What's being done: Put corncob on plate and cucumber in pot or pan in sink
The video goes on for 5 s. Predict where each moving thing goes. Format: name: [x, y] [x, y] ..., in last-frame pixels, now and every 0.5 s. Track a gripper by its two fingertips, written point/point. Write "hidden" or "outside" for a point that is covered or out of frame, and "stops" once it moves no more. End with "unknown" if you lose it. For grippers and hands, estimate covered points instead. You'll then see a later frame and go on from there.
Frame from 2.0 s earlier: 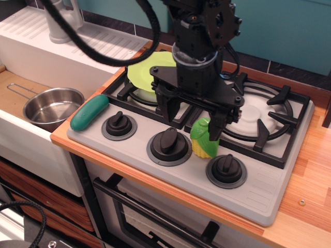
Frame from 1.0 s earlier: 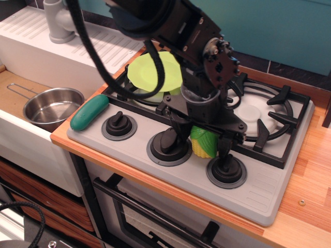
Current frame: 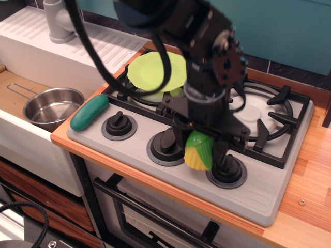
toy corncob: [199, 149] [201, 125] [203, 90] [192, 69] [178, 56] [162, 55] [153, 54] [151, 67] [152, 69] [153, 72] [153, 74]
black robot gripper: [182, 147]/[217, 163] [185, 125]/[220, 140] [187, 90]/[220, 104] [179, 69]/[208, 82] [167, 56]/[192, 68] [151, 55]/[175, 66] [143, 54]/[166, 65] [141, 53]/[171, 67] [146, 46]/[177, 58] [150, 39]/[183, 49] [154, 36]/[187, 45]

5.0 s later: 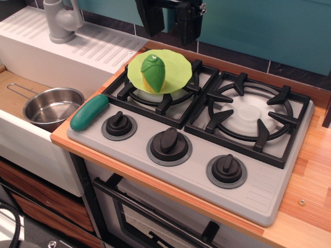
black robot gripper: [154, 36]/[187, 45] [154, 36]/[187, 45] [149, 59]/[180, 72] [108, 74]/[135, 91] [82, 76]/[112, 96] [70, 82]/[101, 99] [68, 94]/[99, 110] [75, 97]/[105, 113] [80, 104]/[109, 121] [74, 106]/[102, 123] [74, 106]/[101, 123]

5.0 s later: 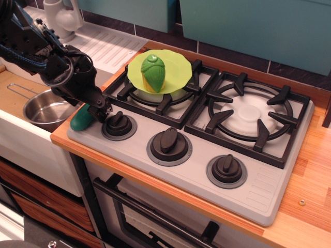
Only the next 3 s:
green toy cucumber: [89, 112] [90, 114] [86, 110] [77, 97] [69, 84] [60, 83] [52, 89]
black robot gripper: [74, 106]/[101, 123] [82, 110]/[100, 122] [78, 106]/[96, 118] [70, 93]/[87, 105] [62, 81]/[79, 92] [52, 73]/[69, 85] [41, 70]/[57, 82]

